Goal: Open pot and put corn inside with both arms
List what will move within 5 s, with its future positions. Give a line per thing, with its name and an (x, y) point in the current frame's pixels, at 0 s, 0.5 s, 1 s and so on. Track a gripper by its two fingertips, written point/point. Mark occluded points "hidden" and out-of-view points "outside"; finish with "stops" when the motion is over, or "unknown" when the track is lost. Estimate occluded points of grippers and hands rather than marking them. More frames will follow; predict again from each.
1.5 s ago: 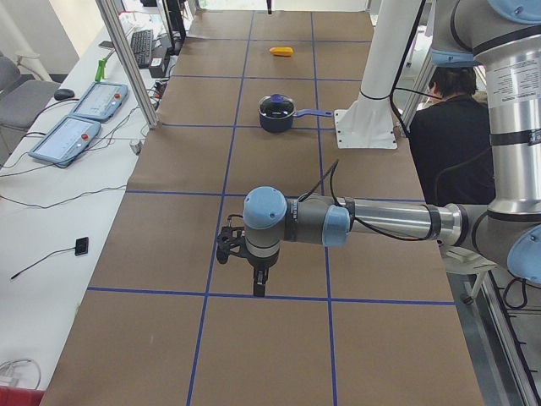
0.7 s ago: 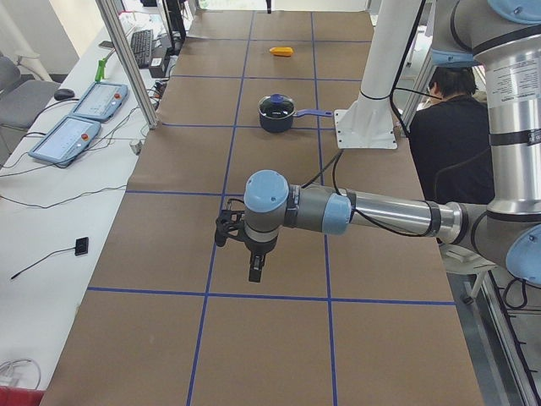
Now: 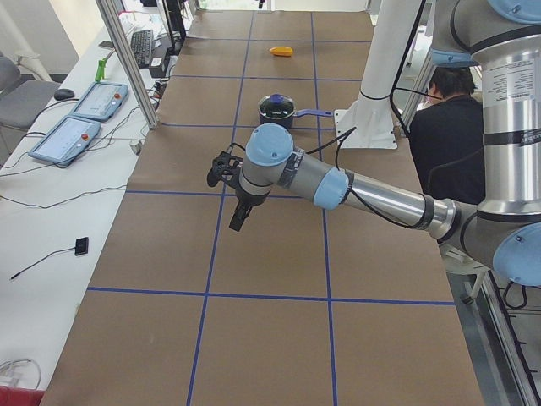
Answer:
robot's left gripper: (236, 226)/(250, 199) (233, 194)/(246, 171) (238, 161)/(246, 142) (258, 122)/(263, 107) (268, 104)/(272, 91) (276, 105)/(280, 93) stops

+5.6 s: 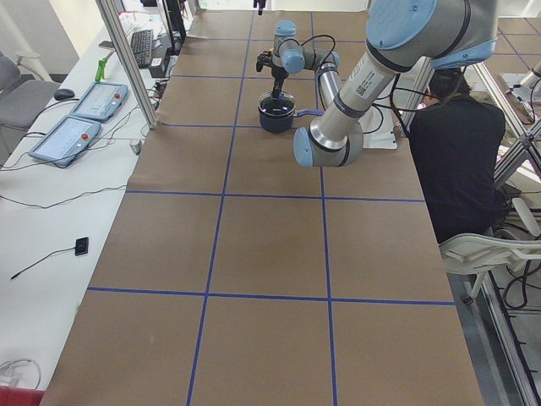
glass pot lid: (276, 101) (268, 121) (260, 141) (260, 170) (262, 200) (264, 230) (265, 236) stops
robot's left gripper: (276, 102)/(279, 94) (270, 102)/(274, 93) (256, 138)/(264, 128) (256, 185)/(268, 175) (261, 213)/(273, 202) (259, 233)/(270, 221) (259, 237)/(271, 225) (255, 237)/(270, 221) (241, 246)/(254, 224) (249, 289)/(257, 260) (252, 288)/(258, 258)
robot's right gripper: (260, 16)/(256, 10) (260, 16)/(255, 10) (260, 16)/(256, 10) (260, 16)/(256, 10) (261, 16)/(256, 10) (261, 17)/(256, 10) (261, 17)/(256, 10) (261, 17)/(256, 10) (261, 17)/(256, 10) (260, 18)/(257, 12) (272, 29)/(270, 22)

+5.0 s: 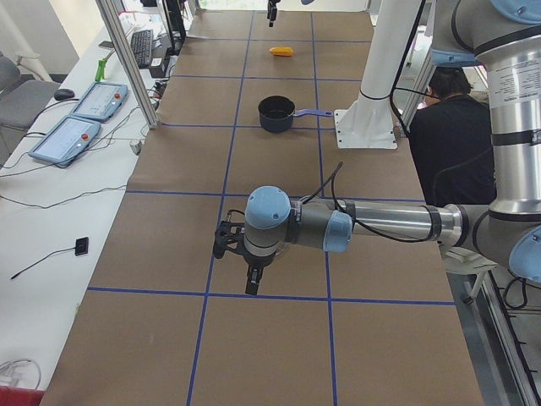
yellow corn cob: (281, 52) (281, 52) (281, 52) (281, 52) (276, 57) (266, 67) (265, 80) (270, 96) (275, 112) (276, 118) (276, 118)
robot's right gripper: (271, 28)/(269, 21) (278, 43)/(277, 35) (277, 53)/(276, 45) (278, 57)/(277, 50) (276, 58)/(275, 54) (260, 68)/(259, 65) (254, 87)/(255, 86) (264, 103)/(264, 102) (265, 104)/(266, 100) (253, 90)/(254, 84) (246, 58)/(244, 49)

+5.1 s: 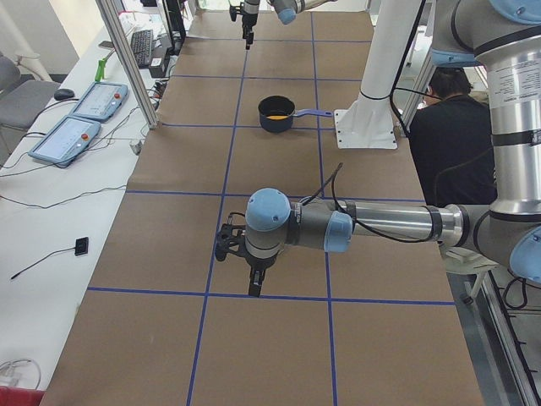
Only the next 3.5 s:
robot's left gripper: (255, 290)/(261, 259) (262, 294)/(266, 263) (266, 297)/(269, 266) (268, 300)/(271, 269) stops
robot's right gripper: (247, 50)/(245, 41) (261, 15)/(257, 7) (276, 1)/outside (279, 2)/outside (276, 3)/outside (275, 5)/outside (272, 7)/outside (268, 9)/(265, 1)

